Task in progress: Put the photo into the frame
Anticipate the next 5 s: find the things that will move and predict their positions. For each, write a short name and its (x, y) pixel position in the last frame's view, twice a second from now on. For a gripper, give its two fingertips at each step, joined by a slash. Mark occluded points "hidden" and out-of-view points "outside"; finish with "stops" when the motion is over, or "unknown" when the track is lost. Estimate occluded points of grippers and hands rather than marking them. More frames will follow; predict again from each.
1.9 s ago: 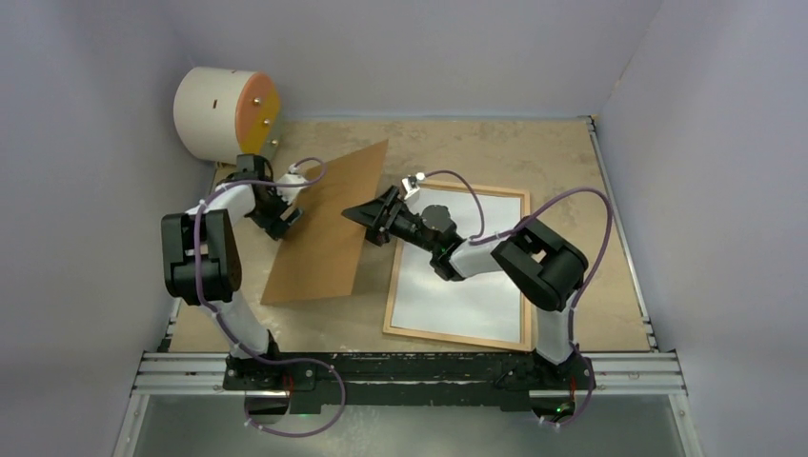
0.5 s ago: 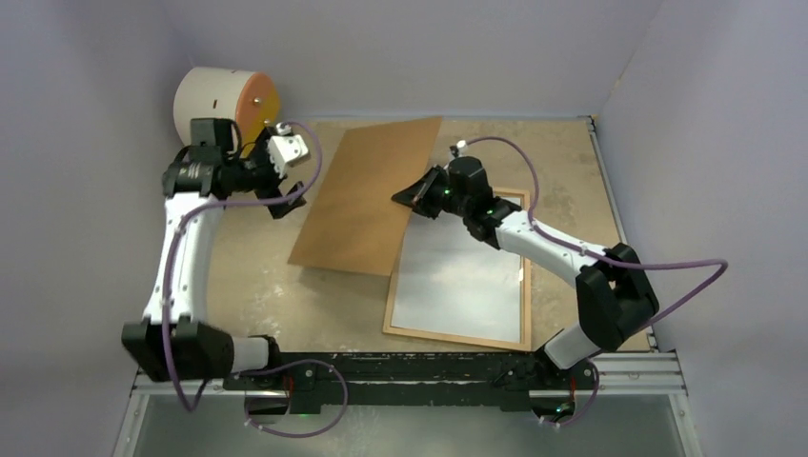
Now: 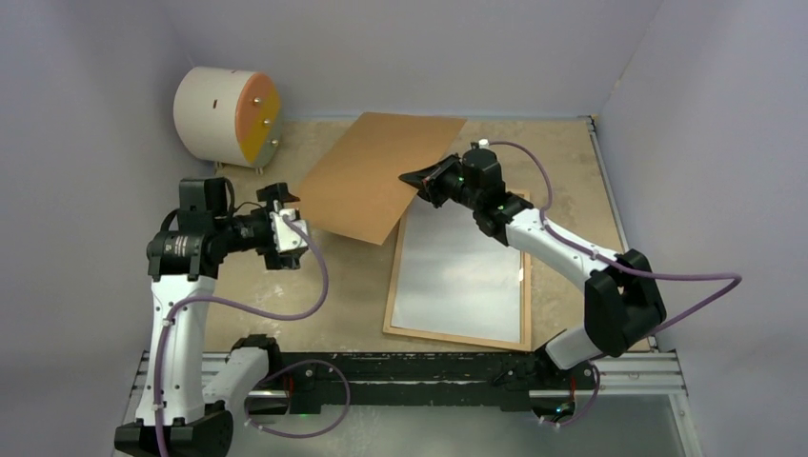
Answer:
brown backing board: (376, 172) (361, 163) (346, 163) (353, 165) (358, 201) (359, 202) (354, 198) (357, 197) (376, 197) (395, 197) (457, 224)
robot's left gripper: (300, 199)/(309, 246) (295, 187)/(300, 223) (295, 181)/(296, 188) (293, 167)/(293, 170) (299, 193)/(299, 196) (300, 193)/(299, 196) (299, 191)/(299, 195) (299, 184)/(299, 188) (272, 85)/(297, 130) (254, 74)/(288, 115) (286, 140)/(310, 172)
robot's right gripper: (402, 176)/(402, 176) (398, 170)/(398, 170) (387, 172)/(387, 174) (417, 180)/(431, 191) (431, 216)/(444, 176) (407, 245)/(407, 205) (395, 214)/(398, 200) (392, 202)/(392, 202) (388, 197)/(388, 196) (428, 170)/(428, 170) (498, 194)/(498, 194)

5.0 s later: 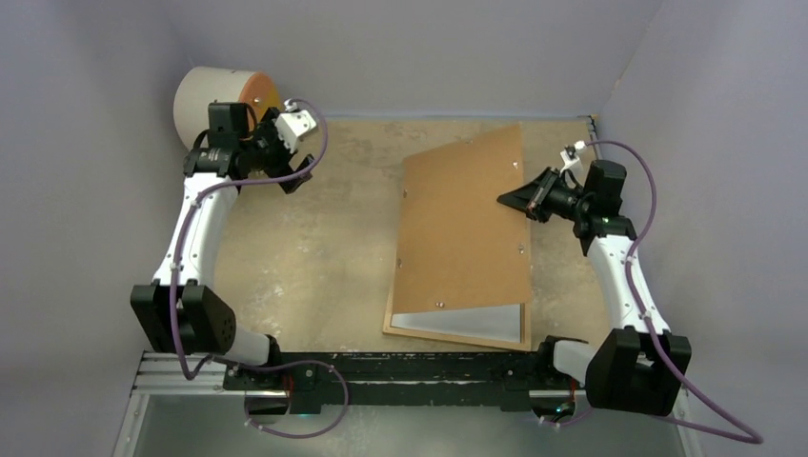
brown backing board: (462, 226) (470, 243) (467, 244) (462, 248) (453, 251) (429, 250) (428, 254) stops
wooden picture frame: (462, 261) (462, 261) (462, 261) (461, 261) (454, 260) (430, 259) stops
white photo sheet: (462, 261) (462, 261) (462, 261) (461, 261) (454, 260) (430, 259) (429, 259) hidden hidden hidden hidden
robot's left gripper: (288, 143)/(311, 175) (301, 170)/(320, 199) (304, 176)/(322, 205) (309, 179)/(326, 207) (318, 205)/(333, 232) (316, 214)/(331, 241) (316, 215)/(330, 243) (315, 216)/(330, 243) (335, 230)/(345, 252) (347, 241)/(355, 259) (353, 241)/(358, 257)
robot's right gripper: (498, 198)/(498, 198) (505, 214)/(505, 215) (503, 216)/(503, 216) (501, 224)/(501, 224) (488, 228)/(488, 228) (460, 225)/(469, 233) (454, 227)/(484, 240) (461, 214)/(493, 224) (404, 242)/(426, 245) (376, 276)/(388, 275) (366, 281)/(375, 279)

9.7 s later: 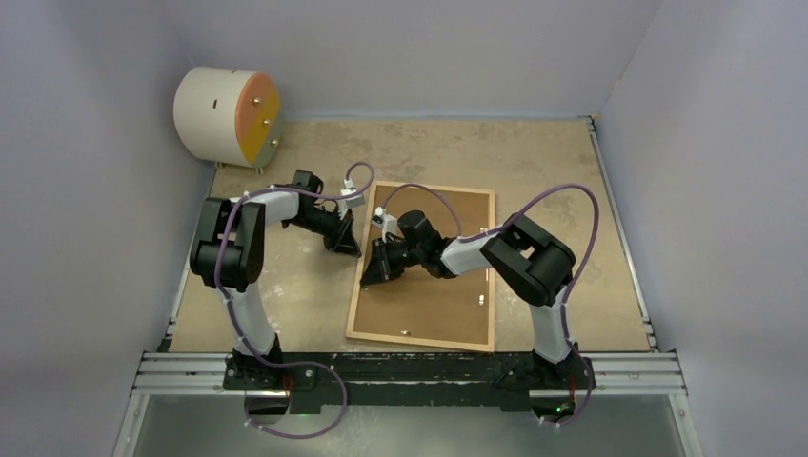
robot's left gripper: (360, 252)/(361, 254) (360, 252)/(361, 254) (360, 252)/(361, 254) (355, 233)/(359, 239) (360, 228)/(364, 234) stops
robot's right gripper: (360, 283)/(362, 283) (361, 284)/(361, 284) (359, 282)/(363, 281) (383, 216)/(391, 217) (378, 216)/(384, 217) (372, 218)/(376, 219) stops

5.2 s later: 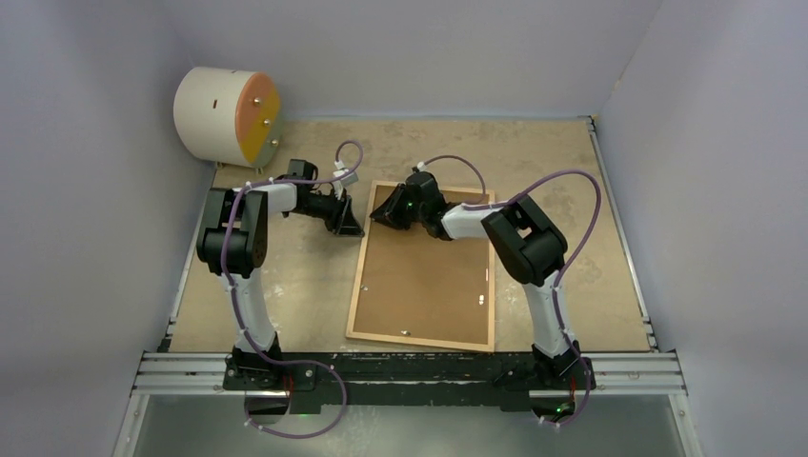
brown backing board: (425, 264) (425, 264) (425, 264) (425, 264) (425, 264) (430, 255) (434, 246) (412, 259) (411, 260) (416, 262) (422, 267)
wooden picture frame: (425, 264) (425, 264) (425, 264) (425, 264) (425, 264) (430, 255) (434, 246) (412, 259) (411, 260) (416, 262) (422, 267)
robot's left gripper: (361, 229)/(364, 234) (358, 231)/(361, 236) (358, 232)/(361, 237) (358, 233)/(361, 237) (350, 240)/(353, 247) (348, 255)/(351, 264) (367, 266)/(369, 276) (365, 253)/(364, 275) (310, 212)/(319, 225) (316, 227)/(324, 241) (332, 257)/(335, 272)
robot's right gripper: (371, 216)/(375, 219) (374, 217)/(382, 221) (368, 217)/(375, 221) (368, 217)/(374, 220) (403, 188)/(425, 202) (484, 204)/(507, 222) (420, 156)/(441, 168) (371, 173)/(394, 180) (468, 185)/(495, 202) (487, 238)/(512, 258) (486, 226)/(510, 245)

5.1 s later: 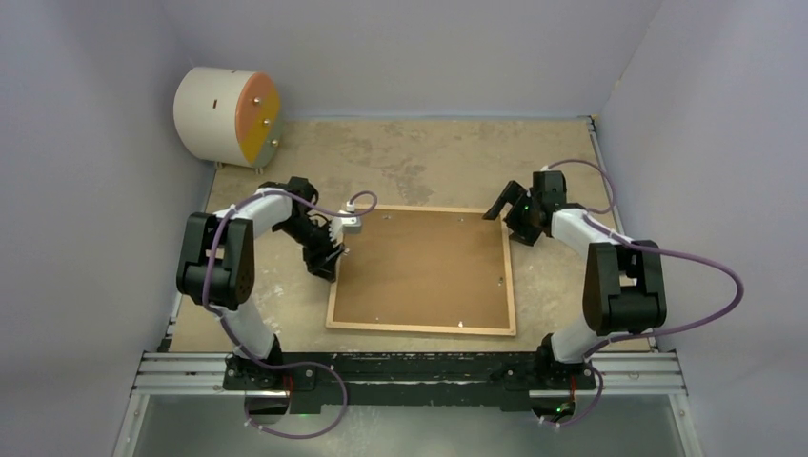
robot's left gripper: (333, 265)/(335, 279) (334, 255)/(338, 261) stops
robot's right gripper: (485, 216)/(509, 235) (418, 213)/(439, 223) (350, 241)/(363, 246) (341, 245)/(351, 249) (339, 245)/(348, 249) (335, 243)/(344, 248) (340, 242)/(351, 247) (338, 251)/(348, 256) stops

